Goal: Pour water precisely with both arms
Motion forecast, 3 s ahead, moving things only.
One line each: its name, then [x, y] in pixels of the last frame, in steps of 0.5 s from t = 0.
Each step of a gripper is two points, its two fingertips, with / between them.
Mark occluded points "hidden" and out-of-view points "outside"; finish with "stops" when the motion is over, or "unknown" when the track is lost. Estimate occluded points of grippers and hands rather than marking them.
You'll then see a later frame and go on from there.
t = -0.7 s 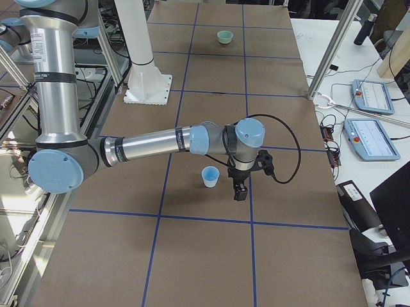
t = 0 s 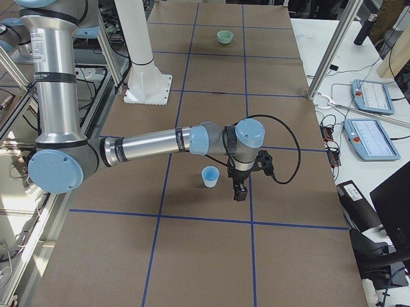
robot's right gripper: [231, 178]/[236, 198] [230, 178]/[236, 199] [230, 182]/[235, 203] [229, 186]/[235, 206] stops

